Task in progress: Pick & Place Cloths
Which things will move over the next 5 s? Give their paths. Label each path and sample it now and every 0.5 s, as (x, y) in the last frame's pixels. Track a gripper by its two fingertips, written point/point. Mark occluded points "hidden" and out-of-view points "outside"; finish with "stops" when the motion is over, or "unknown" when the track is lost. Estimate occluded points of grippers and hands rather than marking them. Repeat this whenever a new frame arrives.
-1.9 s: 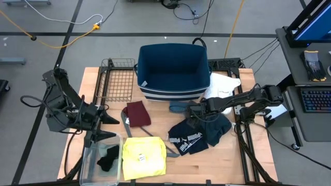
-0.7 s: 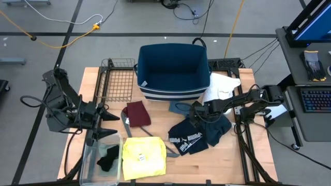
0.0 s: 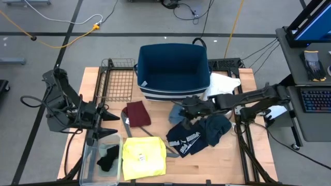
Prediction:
blue socks: (178, 113) (161, 115) (159, 118) (157, 120) (155, 121) (155, 121) (155, 121) (152, 123) (146, 126) (141, 129) (124, 138)
robot's left gripper: (120, 119)/(118, 131) (123, 113)/(122, 125) (134, 112)/(136, 126) (150, 113)/(153, 127) (155, 116)/(157, 129) (157, 112)/(160, 125) (157, 111)/(160, 124) (160, 112)/(162, 125) (164, 120)/(165, 122) (151, 131)/(152, 131) (133, 142)/(133, 143)
robot's right gripper: (178, 113)/(178, 113) (166, 114)/(166, 114) (161, 116)/(161, 116) (157, 117)/(157, 117) (155, 120)/(155, 120) (155, 122)/(155, 122) (155, 123)/(155, 123) (156, 123)/(156, 123) (156, 123)/(156, 123) (161, 130)/(160, 126) (163, 131)/(162, 126)

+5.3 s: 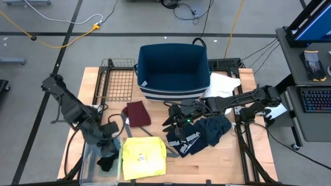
blue socks: (110, 147) (107, 153) (108, 157) (108, 159) (108, 161) (108, 165) stops
navy Puma underwear: (187, 139) (187, 139) (187, 139) (187, 139) (187, 139) (187, 139) (187, 138) (186, 137) (186, 136) (184, 134) (180, 123)
robot's left gripper: (117, 152)/(117, 152) (112, 155)/(113, 156) (109, 159)/(110, 159) (109, 157)/(111, 159) (107, 155)/(113, 161) (104, 160)/(112, 169) (109, 156)/(115, 162) (119, 141)/(119, 147) (123, 130)/(115, 141) (124, 128)/(117, 139) (125, 127)/(119, 138)
robot's right gripper: (163, 131)/(162, 126) (163, 131)/(162, 126) (167, 132)/(166, 127) (178, 135)/(179, 130) (186, 130)/(187, 125) (187, 128)/(189, 120) (187, 126)/(190, 120) (188, 125)/(191, 121) (188, 125)/(188, 125) (184, 123)/(184, 123) (181, 120)/(181, 120)

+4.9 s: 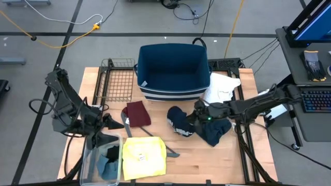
navy Puma underwear: (181, 122) (176, 124) (175, 124) (170, 128) (167, 134) (166, 137) (167, 132) (167, 129) (153, 128) (137, 100) (125, 82)
robot's left gripper: (124, 127)/(118, 139) (133, 120)/(132, 132) (152, 117)/(152, 128) (163, 113)/(163, 124) (166, 117)/(165, 131) (169, 124)/(166, 139) (173, 126)/(170, 138) (171, 133)/(171, 133) (159, 130)/(159, 131) (145, 99)/(145, 99) (128, 72)/(128, 73)
robot's right gripper: (182, 120)/(182, 120) (181, 120)/(181, 120) (180, 122)/(180, 122) (174, 127)/(174, 127) (169, 129)/(169, 129) (168, 124)/(168, 124) (167, 121)/(167, 121) (167, 121)/(167, 121) (177, 140)/(174, 137) (176, 142)/(176, 141) (174, 135)/(174, 135)

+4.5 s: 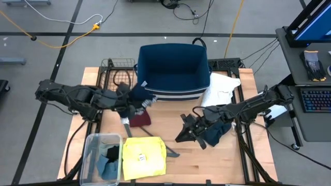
navy Puma underwear: (137, 100) (125, 82) (113, 63) (112, 70) (113, 81) (113, 82) (115, 82) (117, 81) stops
robot's left gripper: (145, 99)/(145, 99) (128, 72)/(128, 73) (117, 58)/(117, 58) (119, 61)/(120, 61) (119, 72)/(120, 73) (119, 73)/(121, 73) (115, 71)/(123, 72) (124, 72)/(128, 75) (135, 87)/(136, 88) (139, 95)/(139, 95) (139, 96)/(139, 96)
robot's right gripper: (176, 142)/(176, 141) (174, 135)/(174, 135) (171, 122)/(171, 122) (171, 121)/(171, 121) (171, 119)/(171, 119) (171, 119)/(171, 119) (171, 120)/(171, 120) (174, 120)/(174, 120) (193, 123)/(193, 123) (211, 126)/(211, 126) (213, 128)/(213, 126)

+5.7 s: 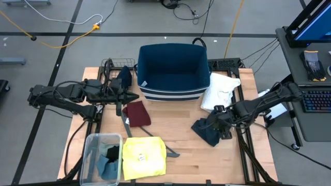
dark teal underwear: (213, 129) (213, 129) (211, 130) (201, 125) (191, 120) (181, 115) (174, 109) (169, 107) (164, 107) stops
robot's left gripper: (139, 96)/(139, 96) (139, 96)/(139, 96) (139, 96)/(139, 96) (139, 96)/(139, 96) (143, 99)/(143, 99) (158, 106)/(158, 108) (164, 102)/(163, 106) (164, 100)/(164, 104) (168, 101)/(168, 106) (172, 105)/(172, 107) (172, 105)/(172, 105)
robot's right gripper: (217, 131)/(215, 122) (218, 132)/(215, 124) (216, 132)/(215, 127) (213, 132)/(213, 131) (199, 122)/(199, 122) (186, 113)/(186, 113) (180, 105)/(180, 105) (173, 104)/(173, 104) (167, 107)/(167, 107) (165, 109)/(164, 109) (171, 109)/(170, 108)

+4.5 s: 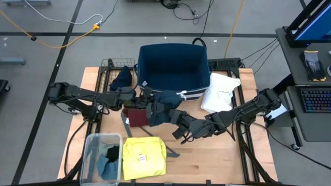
dark teal underwear: (163, 107) (163, 110) (150, 102) (129, 84) (118, 74) (114, 70) (115, 79) (116, 81) stops
robot's left gripper: (172, 105)/(172, 107) (172, 105)/(172, 105) (160, 96)/(160, 97) (135, 74)/(135, 74) (119, 61)/(120, 62) (118, 59)/(119, 59) (120, 66)/(121, 66) (121, 69)/(122, 69) (117, 71)/(125, 72) (117, 70)/(125, 69) (125, 75)/(127, 76)
robot's right gripper: (165, 109)/(164, 109) (171, 109)/(170, 108) (179, 105)/(180, 103) (188, 101)/(190, 97) (196, 99)/(196, 98) (200, 98)/(200, 98) stops

